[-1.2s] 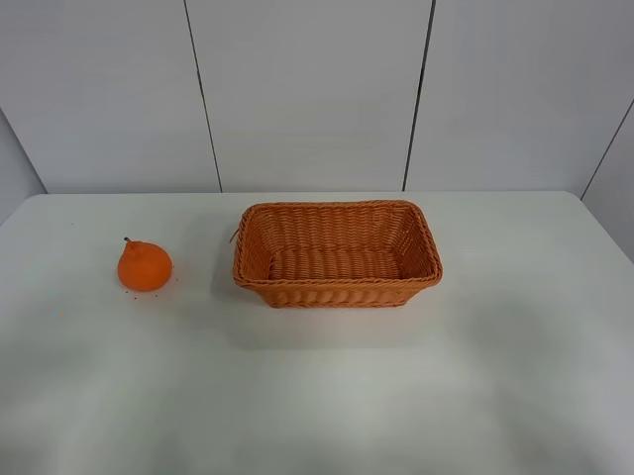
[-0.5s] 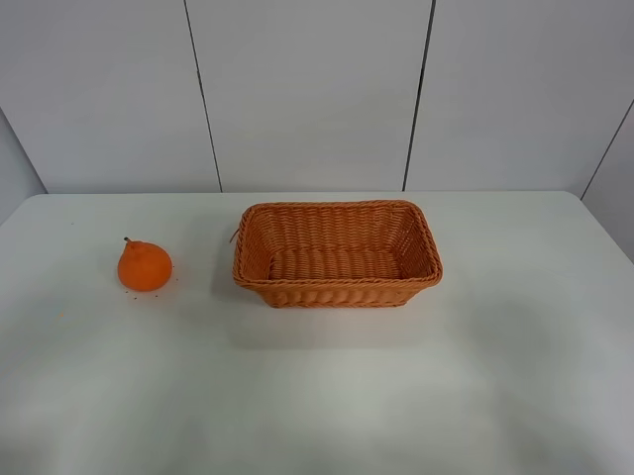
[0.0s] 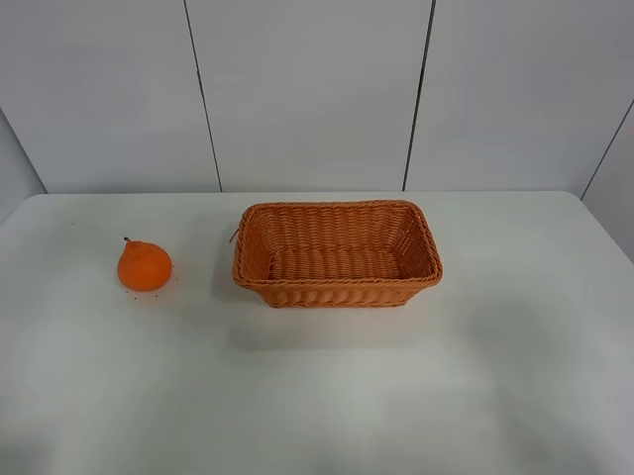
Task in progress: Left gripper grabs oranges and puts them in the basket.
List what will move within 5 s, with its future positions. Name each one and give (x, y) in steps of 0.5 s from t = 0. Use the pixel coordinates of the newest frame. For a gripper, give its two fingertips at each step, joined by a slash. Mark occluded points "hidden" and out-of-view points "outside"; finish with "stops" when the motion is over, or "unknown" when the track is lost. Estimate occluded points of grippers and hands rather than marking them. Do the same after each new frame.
orange with stem: (145, 266) (145, 266) (145, 266) (145, 266) (142, 268) (128, 243) (117, 191) (183, 197) (273, 224) (333, 245) (341, 256)
black robot gripper: outside outside (101, 223)/(150, 218) (117, 256)/(162, 251) (126, 260)/(153, 265) (111, 233)/(135, 241) (98, 180)/(125, 189) (166, 185)/(190, 196) (259, 211)/(278, 222) (315, 229)/(339, 243) (304, 234)/(349, 254)

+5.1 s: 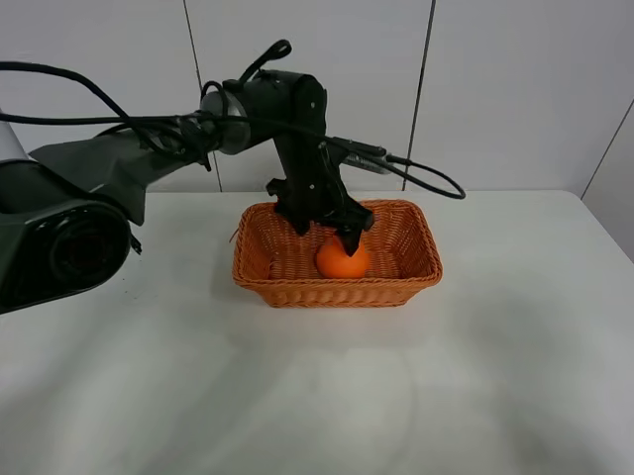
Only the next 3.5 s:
black robot gripper: (302, 235)/(351, 255) (255, 164)/(308, 177) (177, 162)/(229, 167) (106, 162)/(160, 158) (64, 169)/(120, 165) outside outside outside

